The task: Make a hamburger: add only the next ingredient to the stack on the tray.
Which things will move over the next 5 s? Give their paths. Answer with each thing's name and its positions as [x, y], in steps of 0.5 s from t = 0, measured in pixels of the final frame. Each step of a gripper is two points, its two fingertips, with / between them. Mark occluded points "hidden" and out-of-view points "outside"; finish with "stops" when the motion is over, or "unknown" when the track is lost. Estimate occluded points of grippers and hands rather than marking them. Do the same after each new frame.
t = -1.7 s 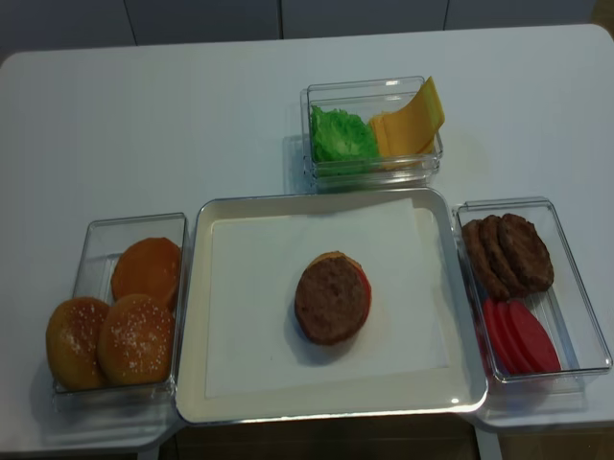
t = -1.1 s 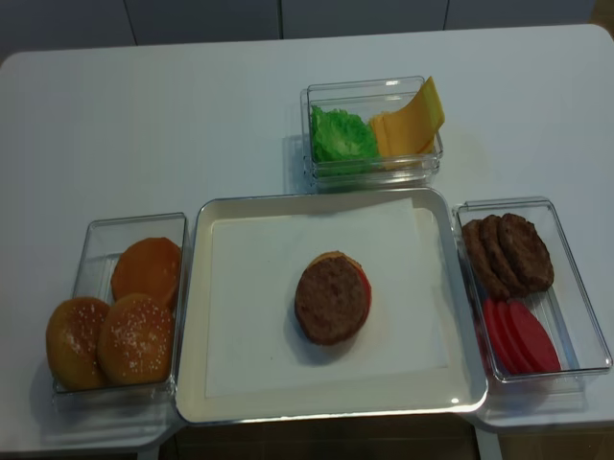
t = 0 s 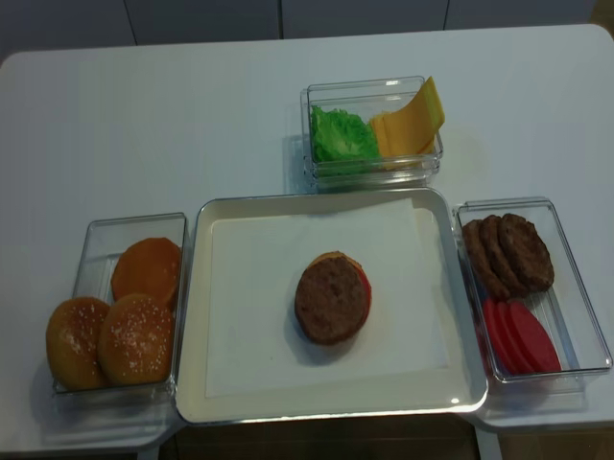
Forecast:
yellow cheese slice: [414, 122] [414, 122] [414, 122] [414, 122] [414, 122] [414, 122] [414, 122] [415, 122] [418, 119] [428, 106] [421, 98]
black robot gripper: outside outside outside [498, 123]/[521, 145] [441, 81]/[456, 107] [419, 88]/[437, 116] [419, 96]/[436, 120] [424, 100]/[436, 115] [429, 98]/[436, 107] [436, 74]/[443, 83] [427, 62]/[434, 72]

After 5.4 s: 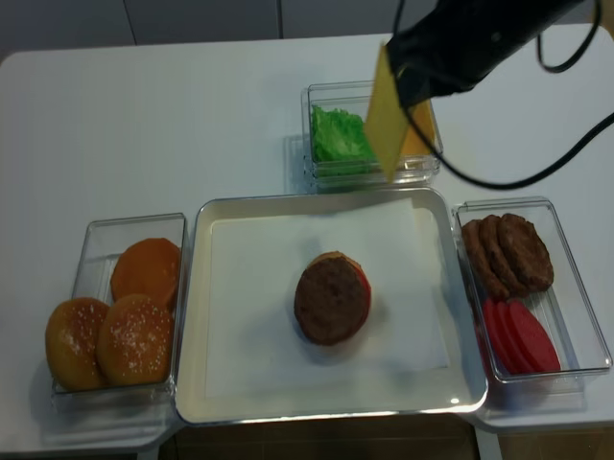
yellow cheese slice: [387, 113] [350, 208] [314, 303] [306, 302] [320, 296] [325, 294] [326, 295] [328, 295] [331, 294] stops
black robot gripper: [396, 81]/[403, 93] [351, 184]/[358, 195] [306, 287]/[313, 297] [295, 292]/[301, 301] [309, 292]/[315, 300] [318, 293]/[323, 302] [321, 298]/[327, 307] [321, 298]/[330, 309] [345, 281]/[359, 295] [403, 240]/[420, 257] [462, 198]/[482, 220]

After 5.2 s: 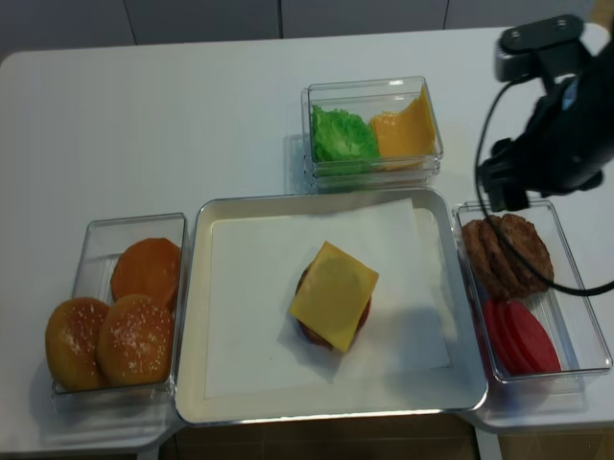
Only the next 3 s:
black robot gripper: [485, 182]/[507, 205] [535, 254]/[566, 276] [596, 367]/[610, 391] outside outside outside outside

